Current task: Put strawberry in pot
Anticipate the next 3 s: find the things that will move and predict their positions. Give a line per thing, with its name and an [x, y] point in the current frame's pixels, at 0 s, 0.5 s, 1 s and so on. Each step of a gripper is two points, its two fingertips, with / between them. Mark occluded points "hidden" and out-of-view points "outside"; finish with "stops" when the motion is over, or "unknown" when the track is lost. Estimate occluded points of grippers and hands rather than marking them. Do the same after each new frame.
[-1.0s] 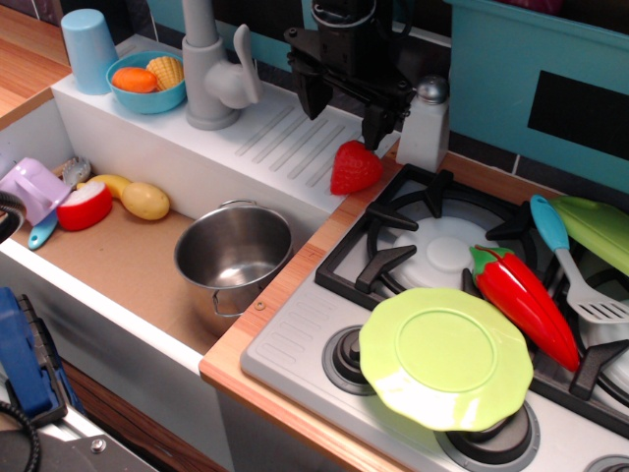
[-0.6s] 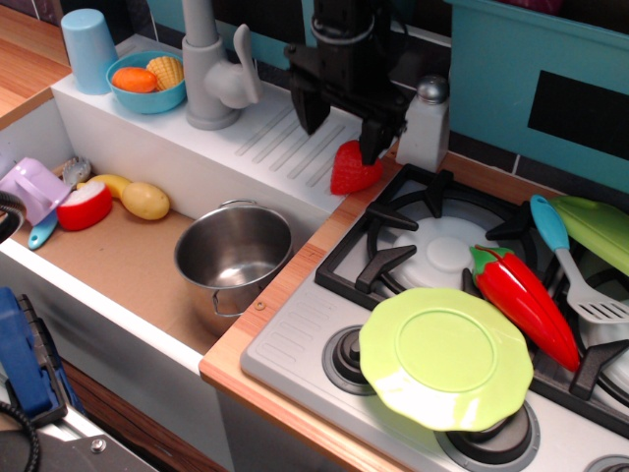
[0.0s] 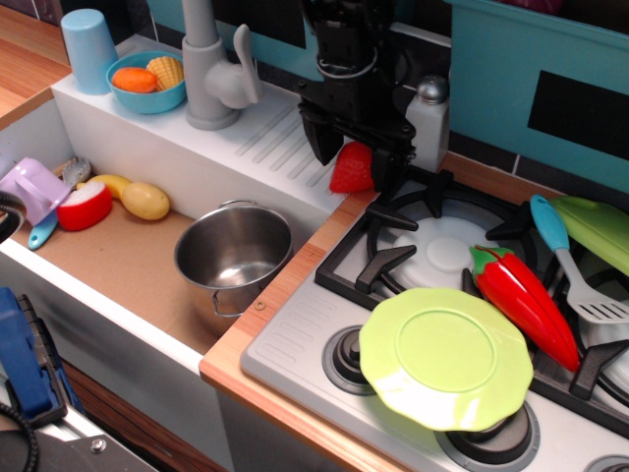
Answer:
red strawberry: [354, 167] [352, 164] [326, 167] [261, 173] [219, 183] [225, 275] [232, 260]
black robot gripper: [325, 164]/[381, 193] [326, 172]/[374, 192] [299, 176]/[349, 196] [234, 182]/[287, 201] [194, 194]/[245, 207] [191, 194]/[251, 210] [191, 194]/[251, 210]

